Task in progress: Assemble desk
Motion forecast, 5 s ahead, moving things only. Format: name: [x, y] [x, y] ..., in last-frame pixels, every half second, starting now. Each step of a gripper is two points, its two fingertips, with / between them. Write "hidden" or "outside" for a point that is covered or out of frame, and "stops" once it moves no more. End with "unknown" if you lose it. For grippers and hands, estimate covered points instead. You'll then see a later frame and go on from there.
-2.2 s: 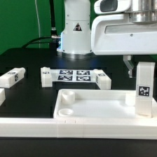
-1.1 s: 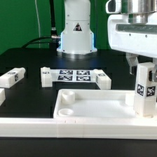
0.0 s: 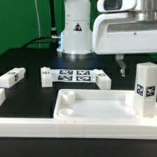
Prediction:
gripper: [130, 75]/outside [132, 77]/outside [140, 76]/[154, 74] [139, 76]/[154, 75] [137, 75]/[151, 77] [138, 74]/[149, 77] [136, 74]/[151, 78] [131, 74]/outside [130, 77]/outside [132, 79]/outside [139, 77]/[153, 75]

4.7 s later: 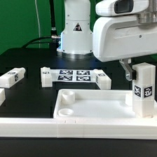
gripper: [133, 79]/outside [139, 77]/[153, 75] [138, 77]/[153, 76] [138, 76]/[153, 78] [141, 76]/[152, 79] [140, 74]/outside [133, 75]/outside [132, 77]/outside [132, 78]/outside [139, 77]/[153, 75] [138, 77]/[153, 76]

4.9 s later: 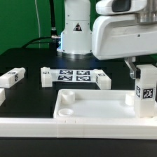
white desk leg: [145, 92] [142, 92] [141, 92] [143, 92] [143, 92] [143, 92] [143, 92] [143, 92] [144, 92] [143, 92] [137, 92]
white desk top: [106, 108] [104, 107] [104, 107] [104, 107] [104, 107] [104, 107] [104, 107] [104, 107] [104, 107] [104, 107] [100, 105]
gripper: [139, 77]/[153, 75] [135, 76]/[151, 76] [136, 75]/[150, 77] [134, 75]/[154, 78] [130, 75]/outside [131, 77]/outside [132, 78]/outside [136, 78]/[155, 74] [140, 77]/[152, 75] [138, 76]/[153, 76] [131, 75]/[146, 77]

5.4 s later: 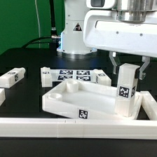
white desk leg: [126, 91] [131, 90] stops
gripper: [123, 74]/[137, 77] [118, 64]/[148, 68] [115, 56]/[146, 60] [116, 50]/[148, 51] [112, 52]/[143, 52] [99, 66]/[126, 67] [93, 67]/[119, 67] [91, 67]/[117, 67] [93, 69]/[117, 69] [92, 70]/[116, 70] [92, 75]/[115, 75]

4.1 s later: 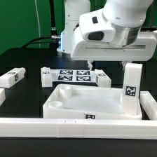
white desk leg: [102, 79] [102, 79] [102, 79] [102, 79] [102, 79] [102, 79] [102, 79] [102, 79] [102, 79] [103, 79] [98, 66]
gripper: [94, 69]/[117, 69] [91, 70]/[115, 71] [92, 74]/[114, 75] [92, 74]/[114, 74] [92, 75]/[114, 73] [94, 76]/[114, 72] [95, 76]/[115, 73] [94, 79]/[114, 76] [95, 82]/[112, 79] [100, 81]/[108, 79] [96, 70]/[106, 68]

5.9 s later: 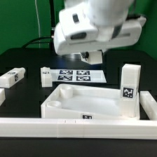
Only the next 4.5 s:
white desk leg: [91, 56] [90, 57] [85, 51] [81, 55] [78, 55] [73, 55] [58, 55] [53, 55] [53, 60] [51, 66]
gripper: [87, 55]/[98, 54] [86, 55]/[97, 54] [80, 45]/[93, 44] [74, 45]/[86, 45] [71, 45]/[84, 45] [68, 44]/[82, 43] [52, 42]/[66, 43] [46, 41]/[61, 42] [44, 47]/[59, 48] [46, 48]/[61, 49]

